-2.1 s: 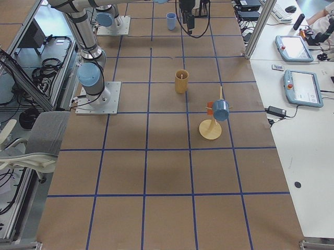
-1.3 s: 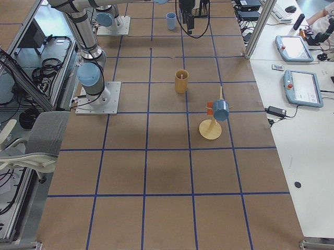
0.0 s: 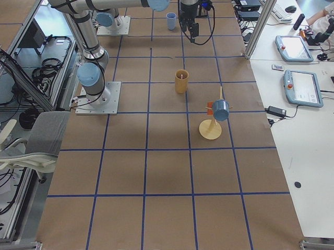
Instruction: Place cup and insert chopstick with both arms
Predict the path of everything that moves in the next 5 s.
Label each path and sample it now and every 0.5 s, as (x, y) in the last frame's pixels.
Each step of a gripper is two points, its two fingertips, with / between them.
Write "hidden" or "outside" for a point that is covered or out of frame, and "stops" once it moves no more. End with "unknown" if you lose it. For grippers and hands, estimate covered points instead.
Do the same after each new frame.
robot's left gripper: outside outside outside outside outside outside (177, 7)/(176, 14) (173, 15)/(171, 22) (170, 19)/(169, 23) (171, 20)/(171, 20) (174, 26)/(174, 26)
robot's right gripper: (185, 32)/(192, 42) (185, 32)/(192, 42) (184, 32)/(192, 42) (183, 33)/(190, 43) (182, 34)/(190, 44) (182, 38)/(191, 48) (182, 45)/(192, 54) (179, 60)/(190, 69) (178, 66)/(189, 73) (177, 71)/(190, 77) (176, 75)/(188, 78)

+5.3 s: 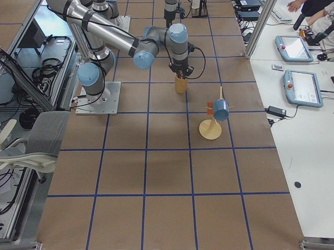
pink chopstick: (182, 82) (184, 81) (186, 80) (184, 71) (184, 65) (182, 58) (176, 42) (169, 38) (162, 35) (158, 35) (159, 39)
tan wooden cylindrical holder: (182, 81) (186, 83) (189, 84) (188, 80) (188, 81) (190, 83) stops
robot's left gripper: (169, 36)/(169, 36) (161, 46)/(161, 47) (160, 49)/(160, 50) (165, 42)/(165, 46) (173, 19)/(174, 26) outside/(172, 3) outside stops
robot's right gripper: (179, 76)/(185, 78) (182, 76)/(184, 76) (182, 73)/(183, 73) (180, 61)/(182, 62) (179, 55)/(180, 56) (180, 51)/(181, 52) (174, 34)/(175, 34) (159, 21)/(160, 22) (154, 22)/(154, 22) (155, 25)/(155, 26) (156, 29)/(157, 30)

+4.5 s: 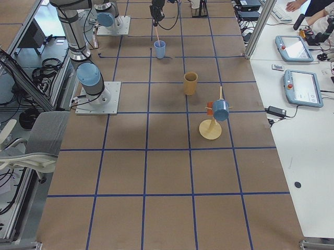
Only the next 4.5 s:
pink chopstick: (158, 35) (159, 39) (157, 40) (155, 41) stops
robot's right gripper: (155, 25)/(155, 26) (156, 29)/(157, 30) (157, 28)/(160, 30) (164, 22)/(171, 28) (178, 19)/(185, 27) (184, 25)/(188, 35) stops

